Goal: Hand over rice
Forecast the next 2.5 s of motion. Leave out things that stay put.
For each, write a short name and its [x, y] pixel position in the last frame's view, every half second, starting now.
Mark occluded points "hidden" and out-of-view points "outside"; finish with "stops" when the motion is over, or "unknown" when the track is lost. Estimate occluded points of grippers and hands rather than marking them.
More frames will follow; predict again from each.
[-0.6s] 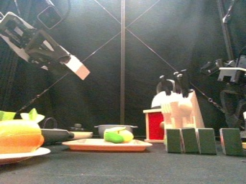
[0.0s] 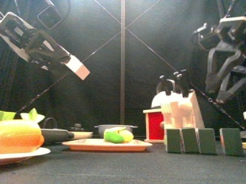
small pale rice box: [76, 67] [78, 65] [82, 58] [83, 55] stops
robot's left gripper: [72, 60] [74, 58] [78, 50] [79, 48] stops
robot's right gripper: [222, 83] [177, 30] [131, 41] [107, 45] [98, 50] [98, 51]

